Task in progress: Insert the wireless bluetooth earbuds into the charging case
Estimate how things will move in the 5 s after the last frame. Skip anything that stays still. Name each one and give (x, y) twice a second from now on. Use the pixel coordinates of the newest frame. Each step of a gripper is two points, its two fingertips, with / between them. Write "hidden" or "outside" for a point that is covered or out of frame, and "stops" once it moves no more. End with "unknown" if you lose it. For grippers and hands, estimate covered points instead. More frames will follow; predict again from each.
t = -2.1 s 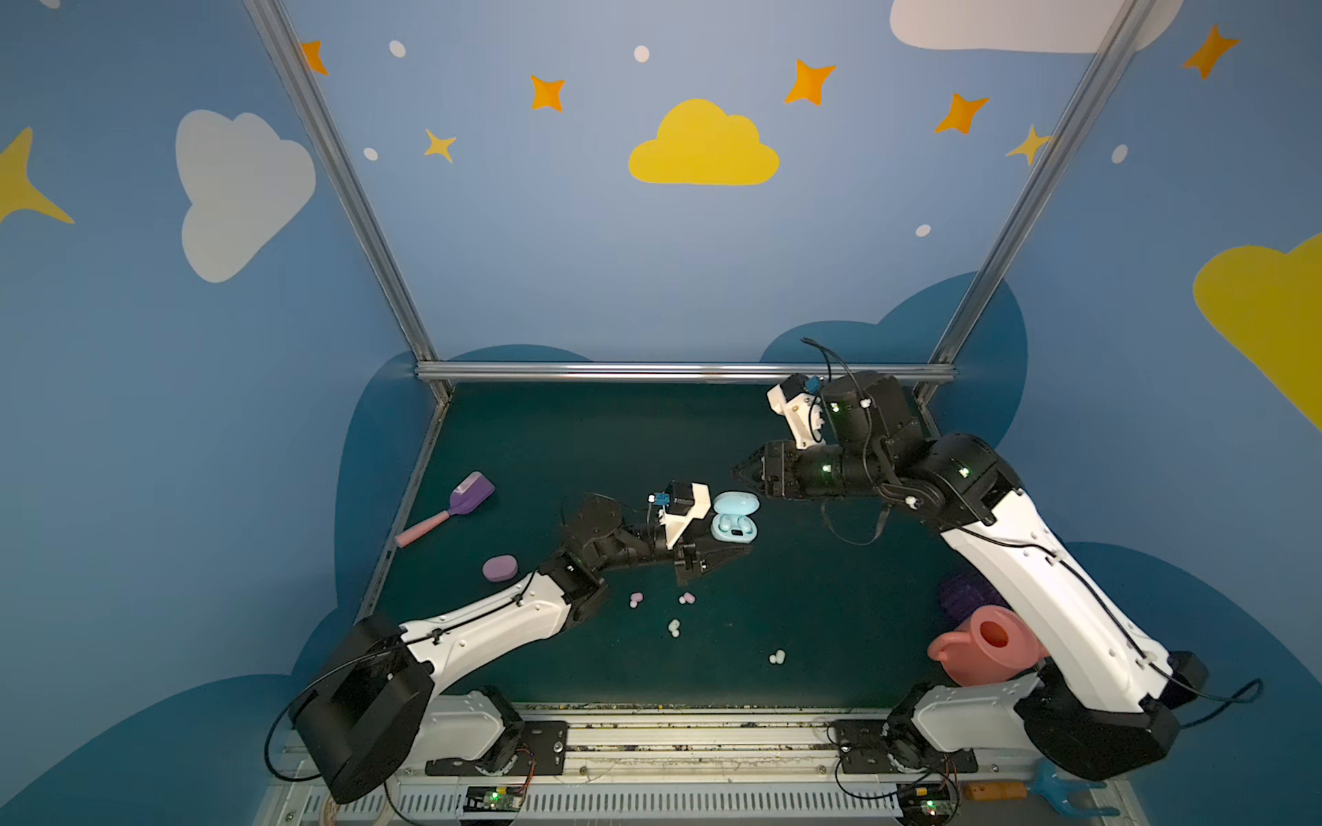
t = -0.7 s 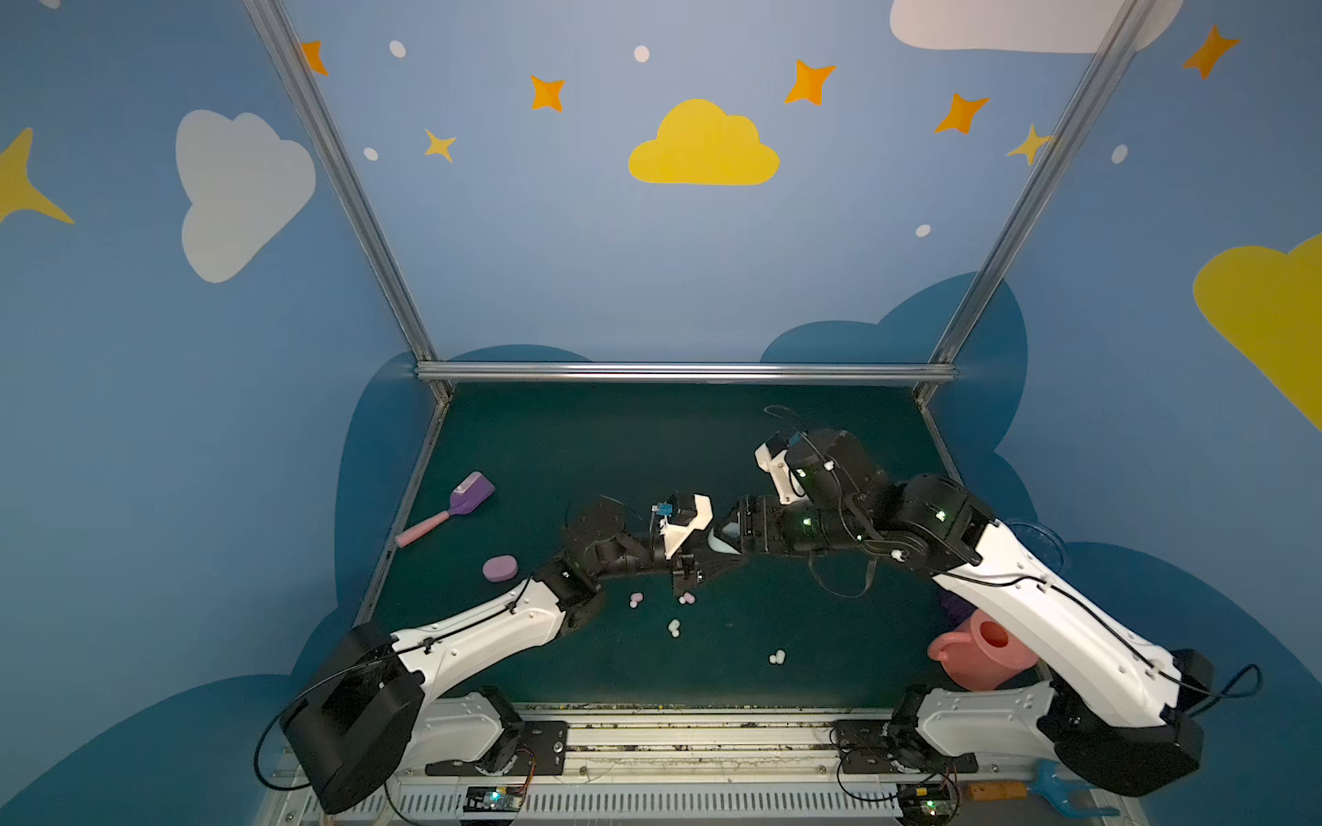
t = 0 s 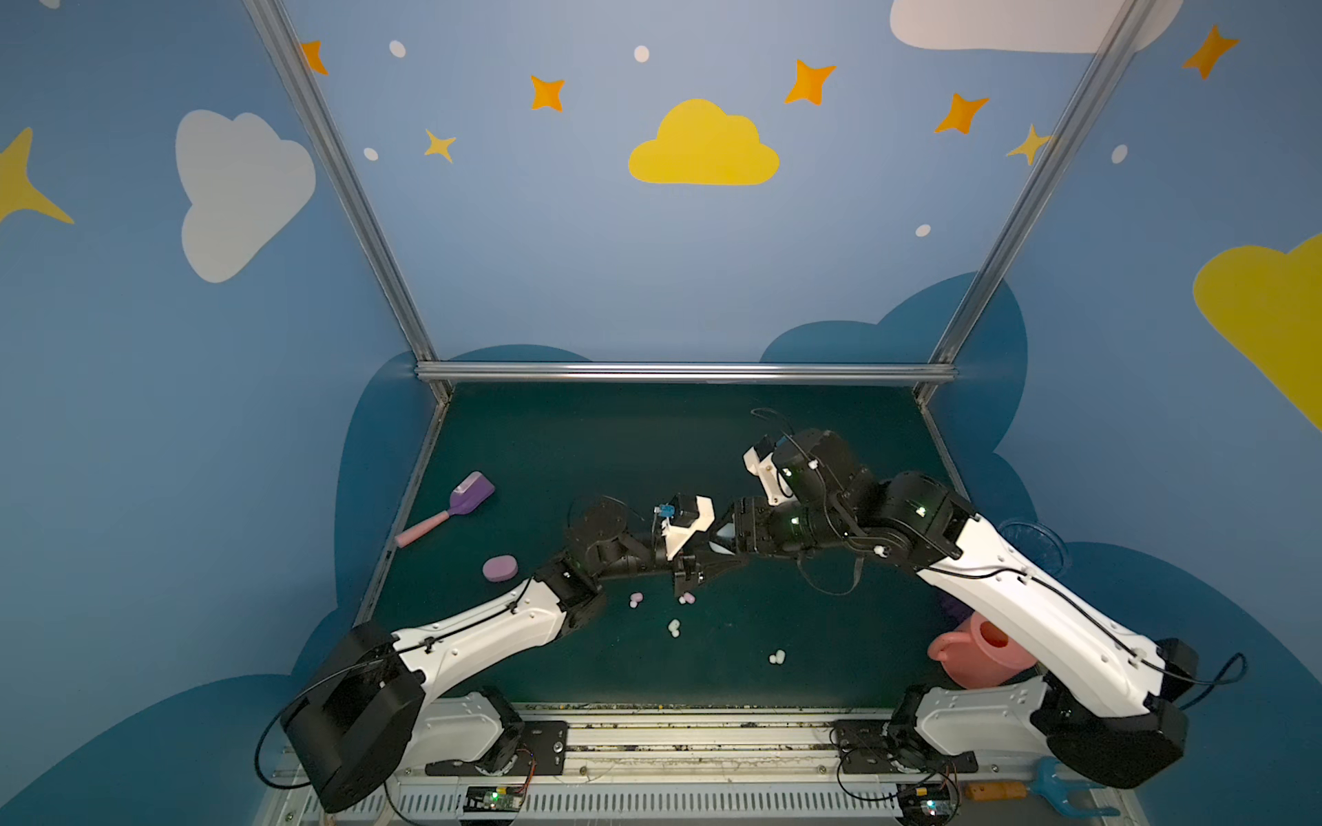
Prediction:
light blue charging case: (725, 539) (753, 536) (809, 548) (847, 582) (853, 602) stops
left gripper: (740, 562)/(723, 539) (741, 565)/(721, 554) (707, 536)/(694, 541) (671, 520)/(661, 527) (663, 514)/(652, 520) stops
right gripper: (711, 541)/(719, 525) (740, 539)/(750, 520) (796, 547)/(813, 532) (837, 575)/(858, 585) (840, 590)/(868, 610) (834, 589)/(872, 615) (834, 566)/(876, 601) (818, 487)/(859, 516) (795, 442)/(837, 471) (792, 443)/(832, 472) (792, 446)/(826, 472)

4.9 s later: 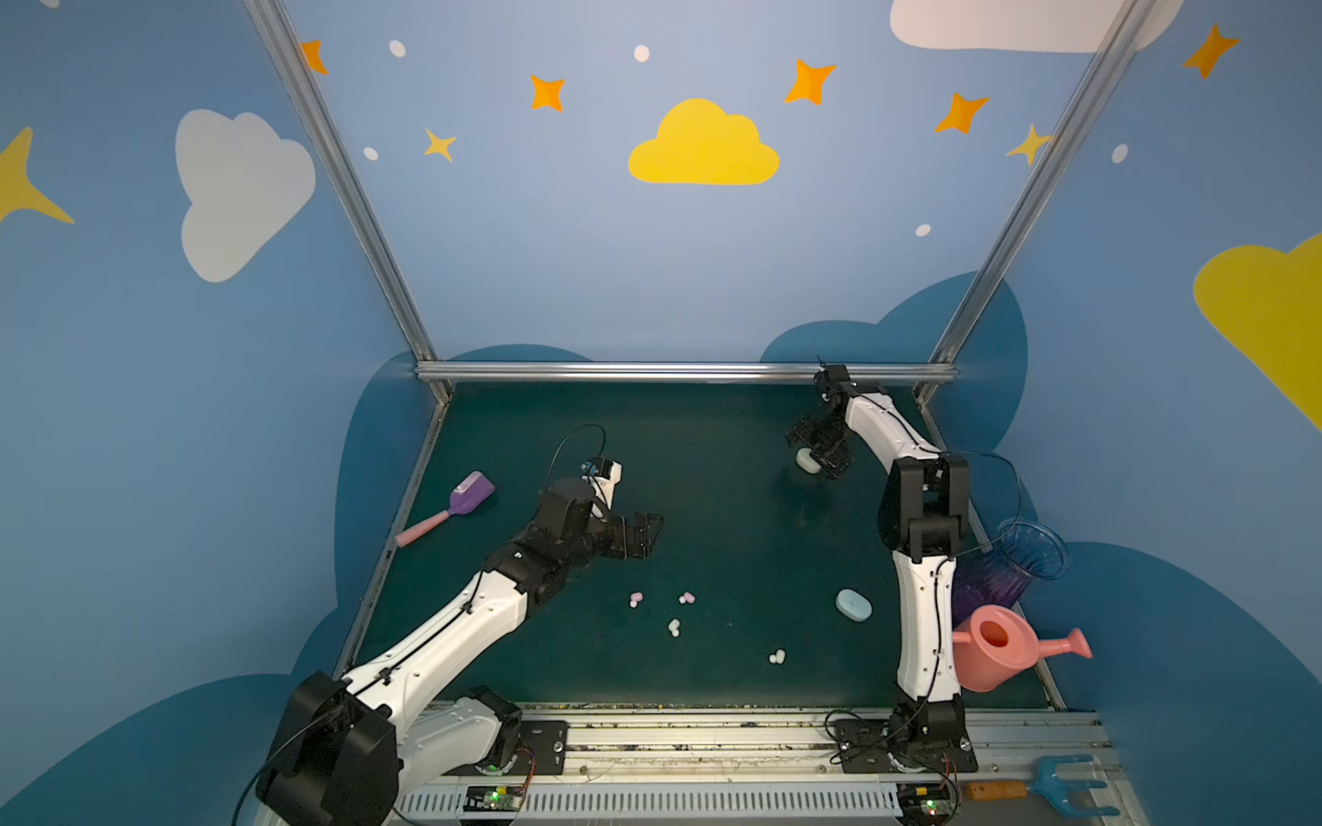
mint green charging case: (810, 460) (810, 460) (810, 460) (810, 460) (810, 466) (794, 487) (767, 518) (751, 553) (738, 576) stops
left gripper: (663, 520)/(653, 520) (663, 518)/(653, 518) (662, 517)/(652, 518) (661, 516)/(651, 518) (665, 521)/(654, 522) (683, 547)/(670, 544) (711, 592)/(693, 584) (733, 607)/(711, 589) (746, 613)/(723, 588) (743, 607)/(723, 581) (745, 604)/(724, 577)
right gripper: (789, 444)/(828, 473) (796, 450)/(822, 471) (797, 450)/(822, 470) (799, 450)/(822, 469) (799, 455)/(822, 475) (782, 477)/(806, 496) (753, 512)/(774, 527) (737, 548)/(754, 560) (726, 572)/(740, 582) stops

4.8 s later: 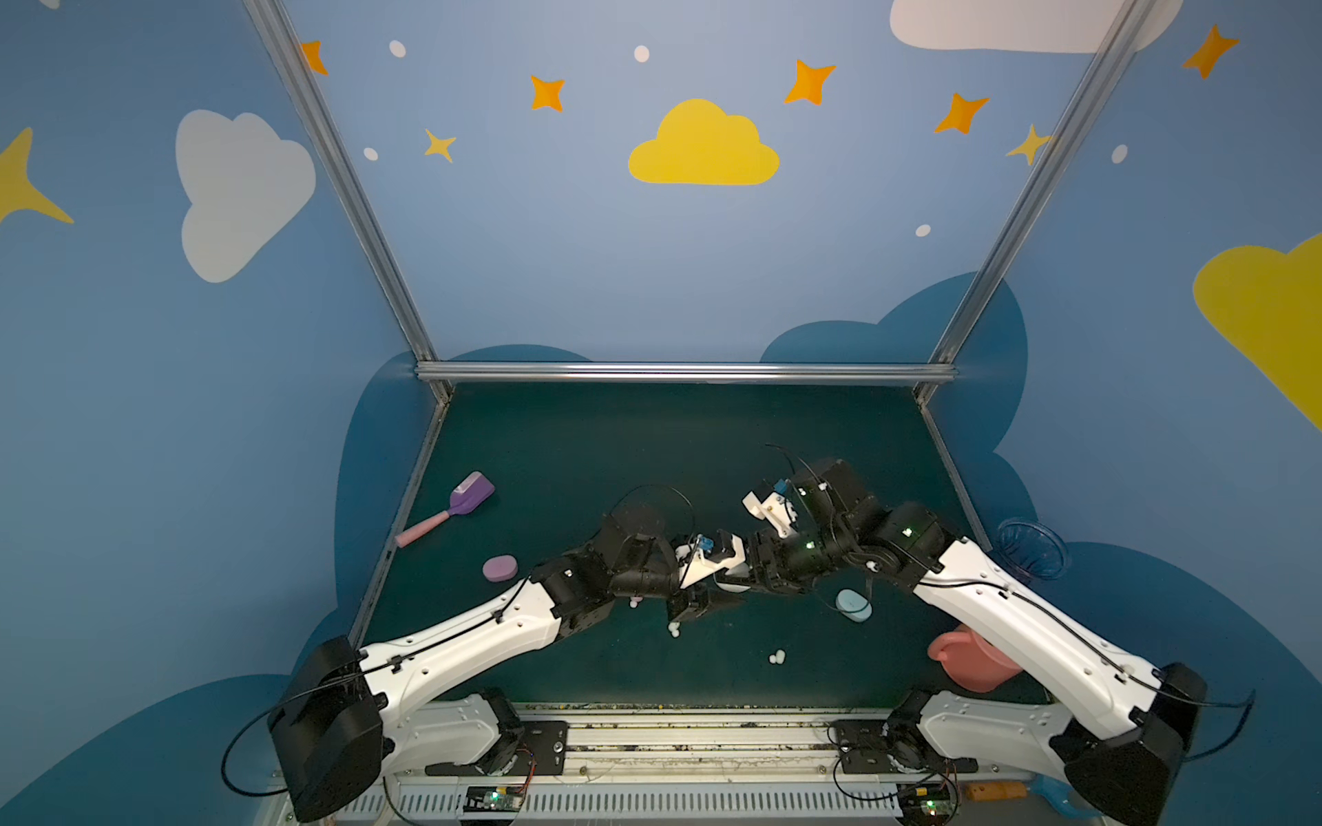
left gripper: (742, 603)/(723, 578) (747, 602)/(725, 577) (746, 595)/(725, 578) (744, 593)/(725, 578) (744, 595)/(725, 578) (751, 602)/(733, 584) (758, 609)/(741, 589) stops
right gripper: (721, 572)/(735, 582) (721, 572)/(735, 580) (721, 572)/(733, 580) (721, 570)/(735, 580) (733, 545)/(752, 576) (748, 569)/(765, 595) (762, 593)/(777, 614) (768, 606)/(782, 623) (761, 603)/(773, 617) (754, 601)/(765, 611) (755, 592)/(765, 600)

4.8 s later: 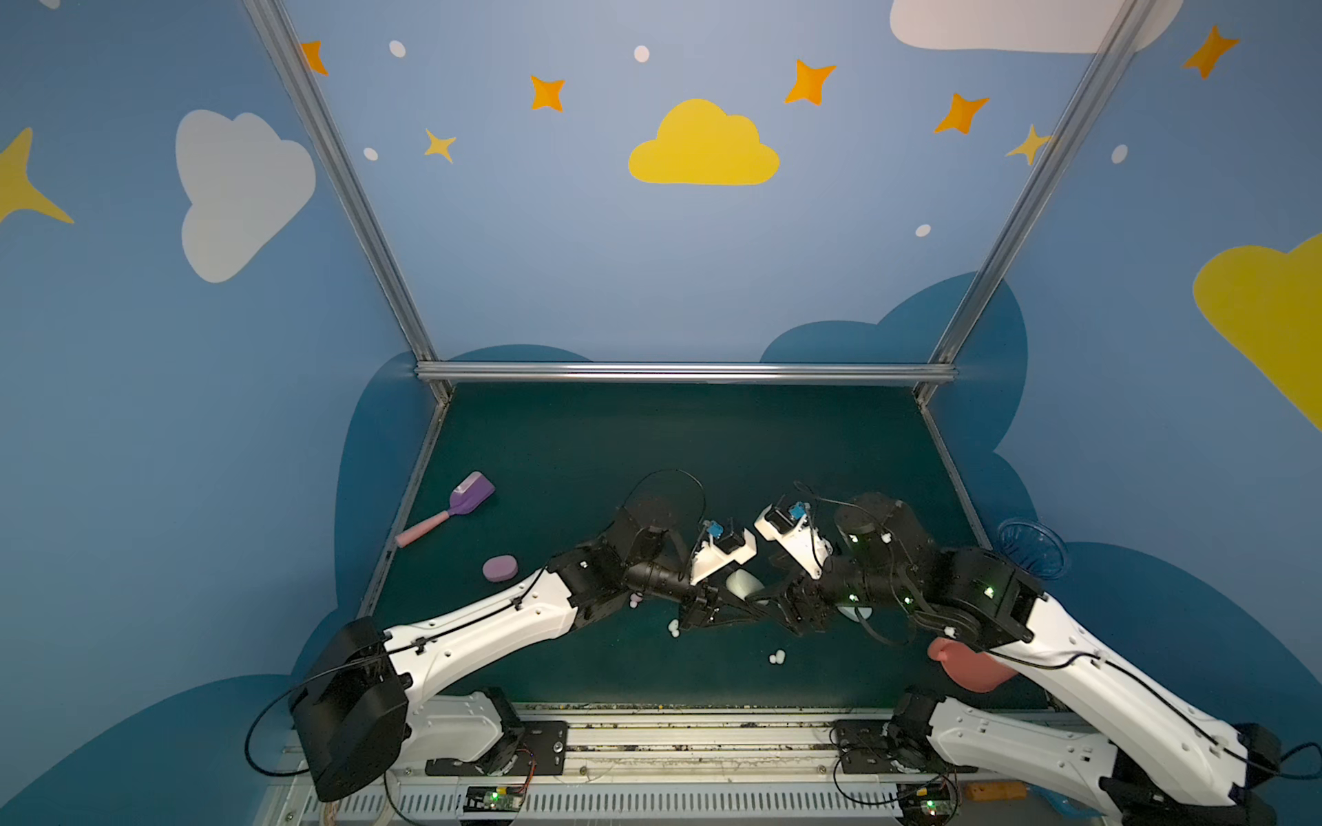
mint green charging case: (746, 586) (748, 585) (750, 583) (748, 577) (722, 576) (700, 576) (694, 575) (688, 574) stops
left gripper: (764, 611)/(746, 591) (762, 615)/(745, 592) (760, 616)/(744, 592) (759, 612)/(742, 587) (737, 609)/(718, 589) (718, 606)/(698, 590) (711, 605)/(692, 588) (704, 603)/(686, 586) stops
right gripper: (750, 599)/(760, 607) (764, 580)/(773, 590) (774, 565)/(782, 575) (777, 560)/(786, 575) (778, 589)/(787, 606) (772, 615)/(784, 633) (760, 626)/(783, 647) (748, 636)/(781, 661) (733, 628)/(775, 657) (743, 632)/(774, 653) (752, 637)/(773, 649)

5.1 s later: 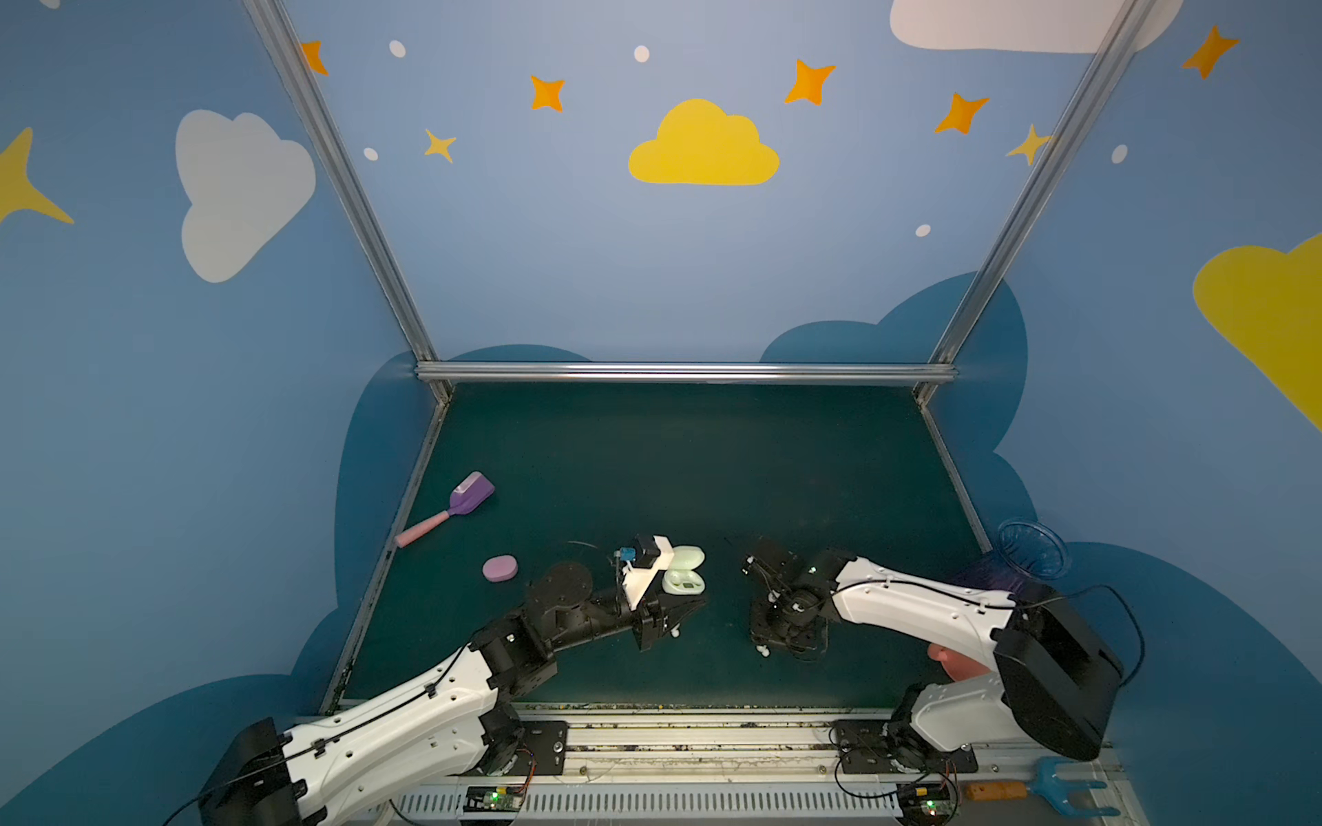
mint green charging case: (682, 570) (682, 570) (682, 570) (682, 570) (697, 569) (724, 563) (749, 554) stops
mint green earbud: (762, 648) (762, 648) (758, 647) (758, 643) (773, 594) (782, 559) (776, 554) (770, 558) (767, 560) stops
left gripper: (702, 601)/(682, 582) (702, 599)/(682, 582) (702, 599)/(682, 582) (702, 601)/(682, 582) (716, 600)/(697, 581) (743, 594)/(723, 575) (767, 587)/(746, 568) stops
right gripper: (754, 638)/(773, 648) (752, 640)/(771, 648) (752, 641)/(764, 647) (752, 639)/(763, 643) (770, 590)/(775, 595) (779, 553)/(781, 560) (773, 549)/(776, 555) (767, 553)/(769, 559) (761, 553)/(763, 560) stops

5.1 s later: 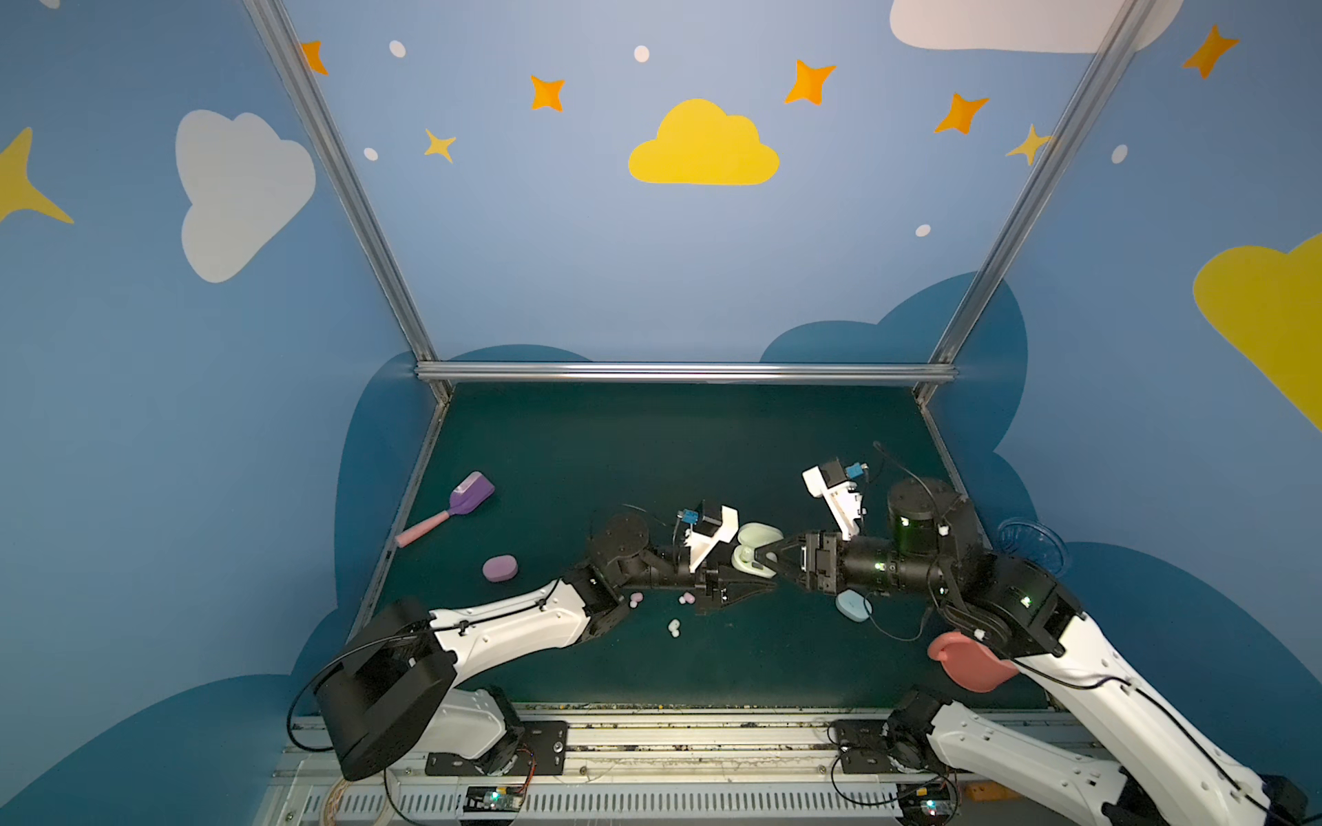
mint green charging case: (756, 549) (734, 538) (711, 527) (661, 508) (620, 507) (601, 520) stops
mint green earbud: (756, 560) (735, 549) (713, 539) (665, 520) (624, 519) (605, 531) stops
left gripper: (773, 582)/(752, 564) (752, 570)/(731, 553) (731, 558)/(711, 543) (686, 535)/(664, 524) (648, 531)/(625, 523) (630, 543)/(607, 535) stops
right gripper: (752, 549)/(754, 558) (752, 561)/(754, 570) (752, 573)/(754, 582) (725, 596)/(729, 605) (690, 607)/(702, 618) (666, 609)/(687, 620) (663, 616)/(686, 624) (663, 620)/(685, 628) (664, 622)/(682, 628) stops

